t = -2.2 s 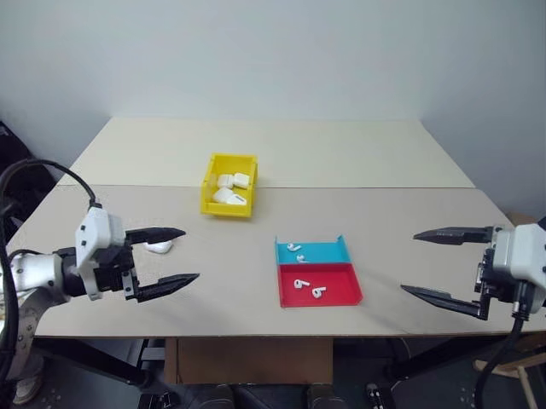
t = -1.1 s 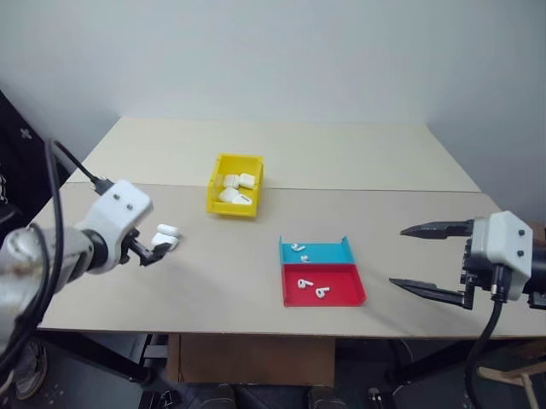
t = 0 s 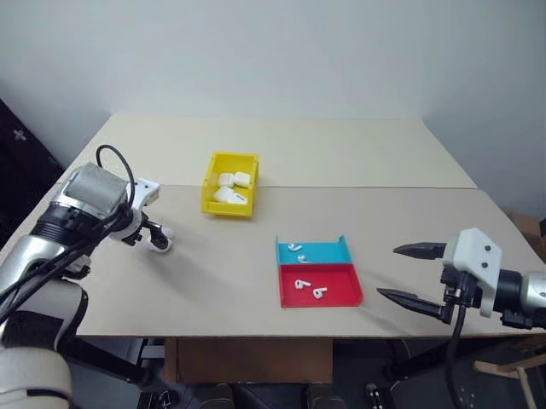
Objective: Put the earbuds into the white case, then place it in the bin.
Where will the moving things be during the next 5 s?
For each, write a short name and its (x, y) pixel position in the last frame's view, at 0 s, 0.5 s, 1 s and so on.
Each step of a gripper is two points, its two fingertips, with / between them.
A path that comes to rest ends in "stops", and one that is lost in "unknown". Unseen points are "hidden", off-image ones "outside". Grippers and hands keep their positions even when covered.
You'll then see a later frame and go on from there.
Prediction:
white earbud charging case: (160, 239) (160, 239) (160, 239) (160, 239) (172, 213) (183, 187) (223, 231) (252, 259) (247, 272) (241, 283) (235, 291)
left gripper: (147, 233)/(165, 244) (145, 237)/(173, 246) (145, 239)/(177, 247) (147, 239)/(177, 247) (160, 211)/(189, 223) (172, 183)/(201, 199) (217, 220)/(240, 245) (248, 245)/(268, 275) (247, 256)/(263, 290) (241, 265)/(257, 301) (236, 273)/(251, 310)
right gripper: (392, 251)/(376, 290) (396, 244)/(378, 281) (399, 243)/(379, 278) (399, 242)/(379, 278) (401, 232)/(379, 269) (402, 222)/(380, 260) (368, 232)/(358, 274) (331, 245)/(333, 290) (322, 257)/(325, 293) (318, 269)/(320, 296) (314, 279)/(316, 299)

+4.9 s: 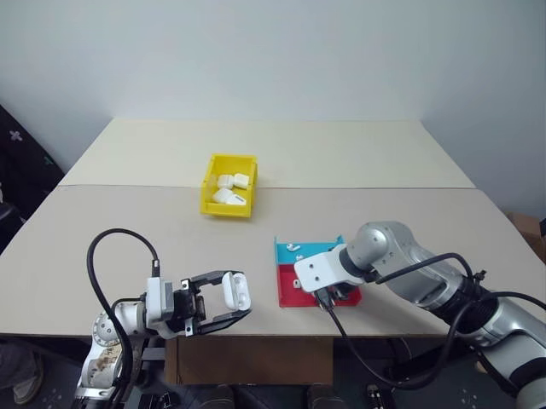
white earbud charging case: (236, 291) (236, 291) (236, 290) (238, 286) (248, 265) (271, 245) (273, 245) (275, 245) (275, 246) stops
white earbud: hidden hidden hidden hidden (306, 213) (315, 181) (298, 205) (281, 229) (279, 230) stops
left gripper: (237, 273)/(252, 310) (237, 273)/(251, 309) (237, 273)/(252, 307) (239, 268)/(254, 303) (248, 247)/(264, 283) (273, 228)/(289, 266) (273, 227)/(290, 268) (273, 226)/(292, 269) (273, 227)/(292, 270) stops
right gripper: (314, 278)/(316, 299) (315, 282)/(316, 298) (316, 286)/(317, 296) (313, 274)/(313, 283) (304, 207)/(299, 220) (316, 174)/(305, 188) (298, 197)/(290, 212) (281, 220)/(275, 236) (279, 222)/(273, 238) stops

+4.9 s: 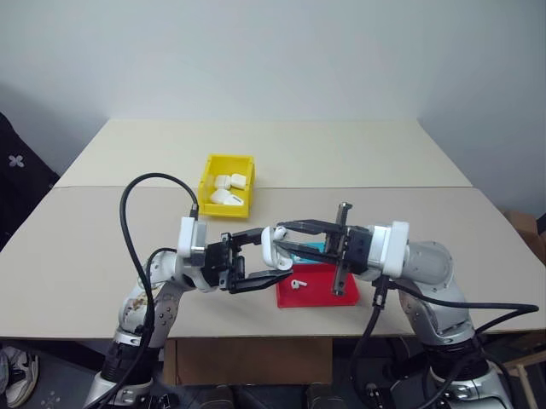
white earbud charging case: (276, 249) (278, 252) (248, 273) (236, 290) (241, 290) (244, 290) (245, 289) (245, 289) (246, 288) (247, 288) (251, 278)
white earbud: (279, 233) (282, 240) (253, 263) (240, 279) (244, 278) (246, 278) (247, 277) (247, 277) (248, 276) (249, 276) (252, 267)
white earbud: hidden (293, 247) (291, 247) (291, 247) (287, 248) (287, 248) (287, 248) (287, 248) (286, 247) (286, 247) (289, 228)
left gripper: (275, 230)/(293, 273) (277, 233)/(294, 275) (249, 254)/(260, 293) (237, 271)/(251, 308) (241, 271)/(257, 307) (243, 271)/(258, 306) (244, 271)/(260, 306) (244, 270)/(261, 305) (245, 270)/(262, 305) (246, 269)/(263, 305) (250, 259)/(265, 295)
right gripper: (277, 224)/(273, 241) (279, 223)/(274, 245) (317, 203)/(315, 222) (301, 230)/(305, 245) (284, 239)/(287, 251) (284, 241)/(286, 253) (284, 241)/(286, 253) (284, 242)/(286, 253) (284, 242)/(285, 252) (284, 243)/(285, 252) (288, 222)/(288, 232)

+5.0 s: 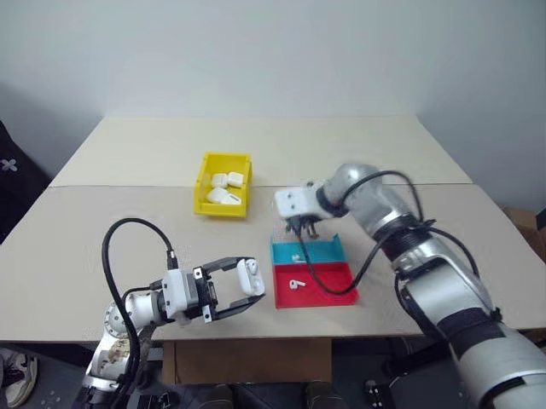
white earbud charging case: (251, 278) (265, 223) (273, 216) (274, 220) (274, 221) (273, 222) (273, 222) (274, 222) (276, 221) (283, 216) (283, 213)
white earbud: (252, 267) (266, 213) (276, 206) (276, 209) (276, 210) (276, 212) (276, 212) (277, 212) (279, 210) (287, 204) (284, 203)
white earbud: (289, 228) (322, 177) (289, 201) (284, 211) (282, 220) (283, 226) (283, 228) (282, 228) (285, 228) hidden (290, 217)
left gripper: (250, 259)/(265, 295) (261, 208)/(284, 240) (269, 202)/(292, 234) (269, 206)/(292, 239) (269, 208)/(291, 241) (269, 209)/(290, 243) (269, 208)/(291, 240) (270, 208)/(292, 240) (272, 207)/(295, 238) (279, 201)/(295, 235) (277, 199)/(293, 235)
right gripper: (288, 222)/(288, 232) (326, 172)/(315, 185) (293, 195)/(282, 210) (288, 205)/(277, 219) (286, 214)/(276, 229) (286, 219)/(276, 236) (286, 220)/(271, 242) (286, 218)/(272, 241) (313, 195)/(304, 214) (264, 216)/(260, 221) (262, 224)/(259, 228)

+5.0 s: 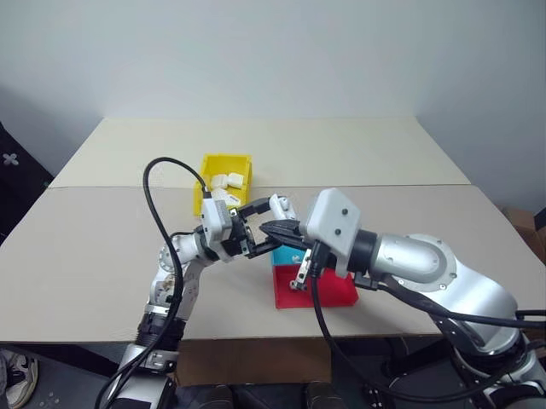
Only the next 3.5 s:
white earbud charging case: (283, 213) (280, 212) (276, 209) (252, 195) (227, 181) (227, 183) (226, 187) (225, 188)
left gripper: (277, 199)/(293, 235) (275, 198)/(292, 230) (274, 194)/(293, 222) (246, 184)/(266, 201) (218, 175)/(240, 179) (193, 202)/(217, 215) (164, 238)/(186, 264) (152, 253)/(173, 285)
right gripper: (262, 224)/(259, 228) (275, 207)/(272, 211) (290, 183)/(288, 187) (300, 196)/(298, 199) (311, 208)/(308, 211) (349, 228)/(347, 231) (398, 252)/(396, 255) (419, 262)/(417, 265)

